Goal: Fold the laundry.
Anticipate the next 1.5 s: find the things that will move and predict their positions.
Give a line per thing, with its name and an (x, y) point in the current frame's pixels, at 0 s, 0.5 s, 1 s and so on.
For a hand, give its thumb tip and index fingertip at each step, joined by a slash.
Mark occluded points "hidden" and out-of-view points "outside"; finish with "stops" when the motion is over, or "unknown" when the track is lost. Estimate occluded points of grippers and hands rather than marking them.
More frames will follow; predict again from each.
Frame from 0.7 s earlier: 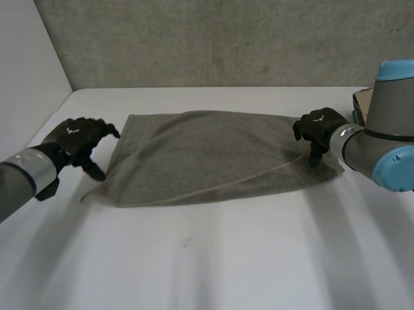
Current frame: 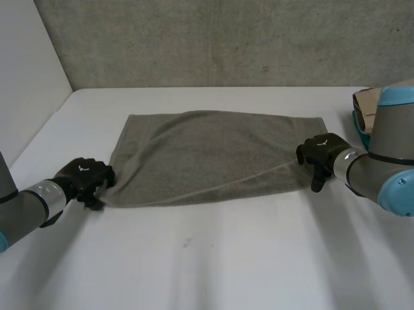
gray towel: (216, 156) (216, 156) (226, 181) (238, 212)
left robot hand: (99, 205)/(109, 185) (94, 168)/(99, 158) (87, 192)/(91, 182) (80, 227)/(84, 218)
right robot hand: (315, 190)/(301, 163) (319, 165)/(303, 141) (349, 203)/(334, 186) (389, 247)/(375, 240)

